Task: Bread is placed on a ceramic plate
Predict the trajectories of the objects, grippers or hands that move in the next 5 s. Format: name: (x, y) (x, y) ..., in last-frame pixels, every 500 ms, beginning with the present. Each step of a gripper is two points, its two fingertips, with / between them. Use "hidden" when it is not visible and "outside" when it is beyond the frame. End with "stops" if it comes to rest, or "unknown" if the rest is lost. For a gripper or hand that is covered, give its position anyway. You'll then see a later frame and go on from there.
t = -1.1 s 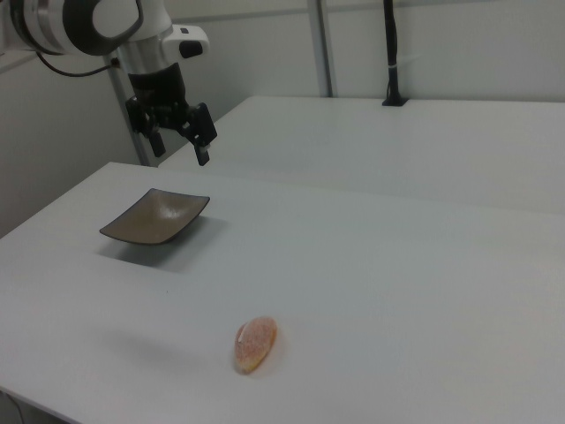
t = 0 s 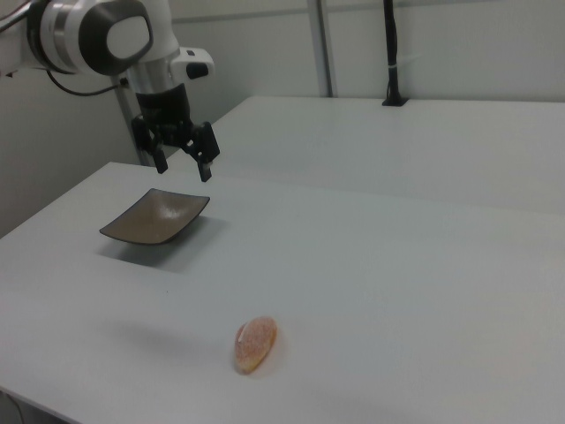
oval bread roll: (255, 344) (255, 344) (255, 344) (255, 344) (255, 344) (255, 345) (256, 345) (259, 333) (263, 296) (234, 226) (201, 204)
gripper: (206, 178)/(166, 171) (216, 212)/(176, 205) (233, 261)/(192, 254) (245, 307)/(205, 299) (263, 328)/(224, 323) (269, 335)/(229, 332) (270, 344)/(238, 342) (266, 338)/(248, 337) (271, 300)/(258, 300) (242, 230)/(229, 229) (204, 188)/(191, 186)

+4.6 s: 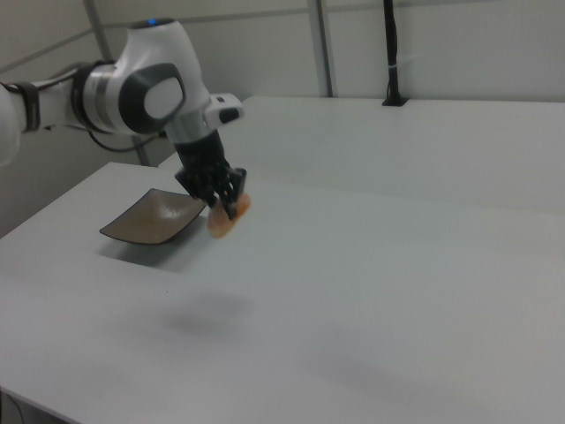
oval bread roll: (229, 214) (195, 201) (168, 194) (163, 205) (158, 216) (156, 220) stops
gripper: (234, 217)/(221, 216) (200, 186)/(187, 185) (168, 196)/(156, 195) (161, 210)/(149, 209) (163, 222)/(148, 220) (171, 219)/(139, 215) (170, 181)/(137, 176) (170, 146)/(136, 138) (180, 140)/(145, 129) (173, 171)/(139, 159) (190, 162)/(152, 153)

